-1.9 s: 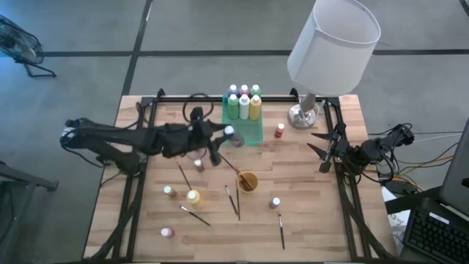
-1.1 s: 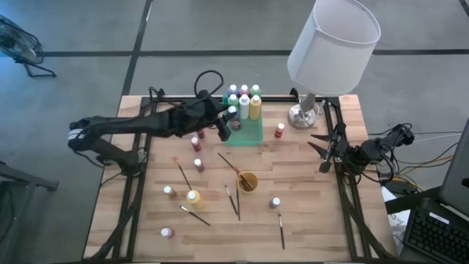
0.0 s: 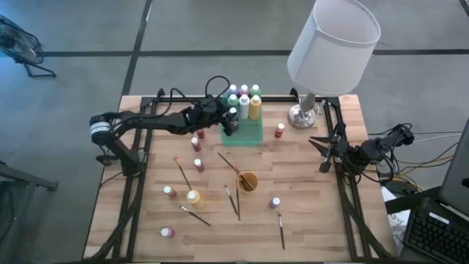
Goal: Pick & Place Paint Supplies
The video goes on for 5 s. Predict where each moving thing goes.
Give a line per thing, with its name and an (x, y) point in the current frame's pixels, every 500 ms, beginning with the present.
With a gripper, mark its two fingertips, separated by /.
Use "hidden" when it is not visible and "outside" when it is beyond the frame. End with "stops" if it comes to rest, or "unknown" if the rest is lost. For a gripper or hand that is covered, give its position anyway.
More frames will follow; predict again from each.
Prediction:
robot's left gripper: (233, 107)/(236, 111) (228, 103)/(232, 107) (230, 103)/(234, 107) (232, 101)/(235, 105) (232, 101)/(235, 104) (231, 104)/(235, 109) (231, 104)/(235, 109) (231, 101)/(237, 109) (219, 92)/(226, 101) (210, 114)/(214, 125) (204, 131)/(206, 144)

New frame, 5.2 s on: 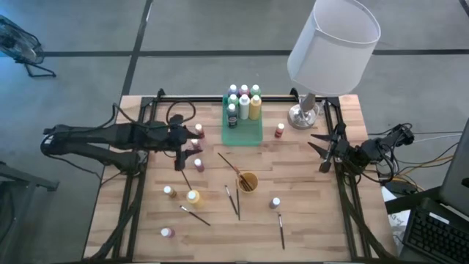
large yellow paint bottle: (196, 200) (196, 200) (196, 200) (196, 200) (196, 200) (196, 200) (198, 199) (198, 199) (198, 200) (198, 200) (206, 184)
robot's left gripper: (200, 137)/(201, 149) (194, 157)/(193, 170) (182, 183)/(179, 196) (185, 190)/(183, 203) (191, 192)/(191, 205) (197, 190)/(198, 204) (197, 188)/(199, 200) (198, 191)/(199, 199) (198, 192)/(199, 199) (199, 192)/(200, 199) (203, 193)/(203, 201)

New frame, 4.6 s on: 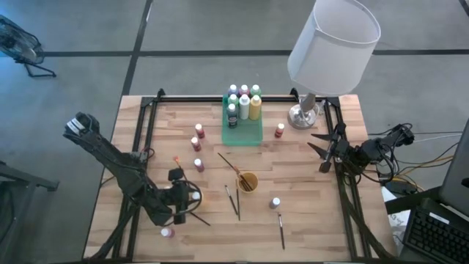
large yellow paint bottle: (199, 200) (208, 180) (218, 161) (238, 123) (245, 115) (250, 121) (249, 124) (248, 126) stops
robot's left gripper: (199, 193)/(200, 200) (204, 191)/(204, 199) (216, 153)/(218, 161) (231, 111)/(234, 118) (243, 103)/(246, 109) (249, 108)/(252, 114) (249, 112)/(252, 117) (245, 114)/(249, 119) (247, 117)/(251, 121) stops

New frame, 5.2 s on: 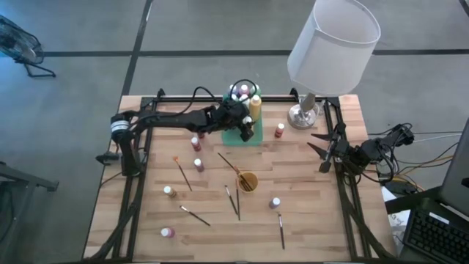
robot's left gripper: (248, 111)/(255, 121) (247, 104)/(253, 113) (233, 102)/(240, 112) (210, 98)/(216, 110) (189, 102)/(194, 114) (191, 110)/(196, 121) (194, 113)/(199, 124) (195, 114)/(200, 125) (196, 117)/(199, 128) stops
robot's right gripper: (308, 143)/(311, 135) (308, 141)/(310, 136) (309, 140)/(310, 138) (309, 140)/(310, 138) (308, 141)/(310, 136) (308, 145)/(309, 139) (304, 151)/(305, 142) (291, 149)/(295, 139) (275, 136)/(281, 128) (261, 131)/(268, 123) (252, 128)/(259, 119)

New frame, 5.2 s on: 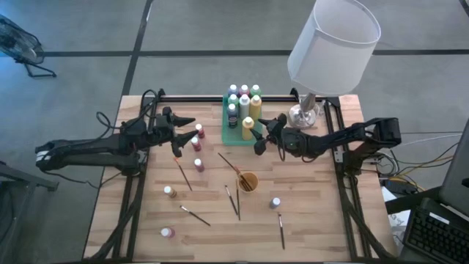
large yellow paint bottle: (248, 128) (248, 128) (248, 128) (248, 128) (248, 128) (248, 127) (252, 122) (254, 117) stops
robot's right gripper: (250, 128)/(257, 120) (247, 126)/(255, 119) (246, 125)/(255, 117) (245, 122)/(252, 115) (246, 121)/(251, 117) (247, 120)/(250, 118) (250, 115)/(253, 112) (253, 109)/(257, 107) (254, 109)/(258, 106) stops

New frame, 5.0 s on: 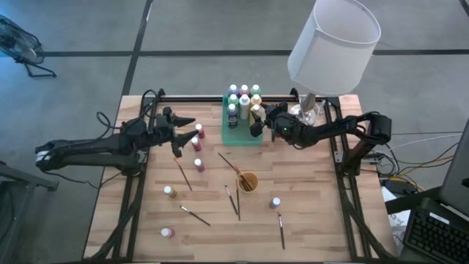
robot's right gripper: (251, 110)/(260, 104) (252, 115)/(259, 109) (263, 128)/(270, 121) (270, 137)/(276, 131) (280, 137)/(286, 133) (280, 136)/(286, 132) (282, 134)/(288, 131) (279, 136)/(284, 132) (277, 132)/(284, 128) (277, 129)/(282, 126) (278, 127)/(281, 126)

